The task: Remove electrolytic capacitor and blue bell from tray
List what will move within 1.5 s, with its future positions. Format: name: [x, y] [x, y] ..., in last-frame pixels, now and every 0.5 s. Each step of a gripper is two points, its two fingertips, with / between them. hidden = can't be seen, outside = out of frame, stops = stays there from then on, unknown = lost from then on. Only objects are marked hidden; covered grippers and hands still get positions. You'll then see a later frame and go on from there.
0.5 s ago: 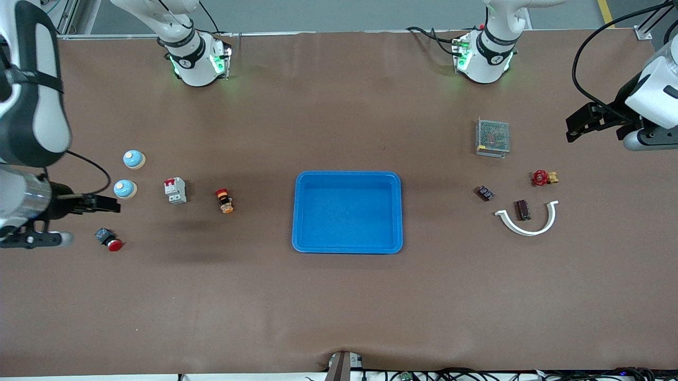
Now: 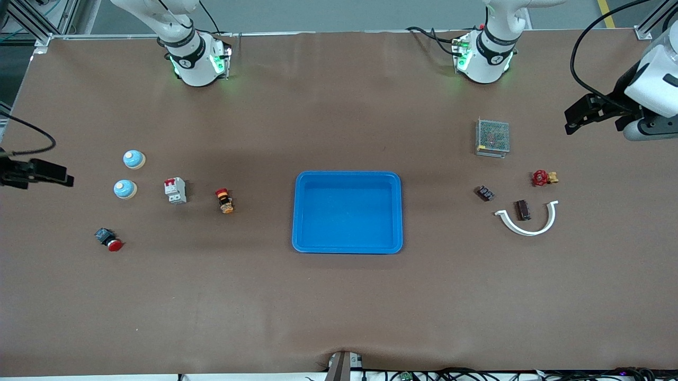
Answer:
robot's right gripper: [32, 185]/[73, 183] [20, 150]/[65, 150] [37, 138]/[81, 137] [50, 133]/[94, 133]

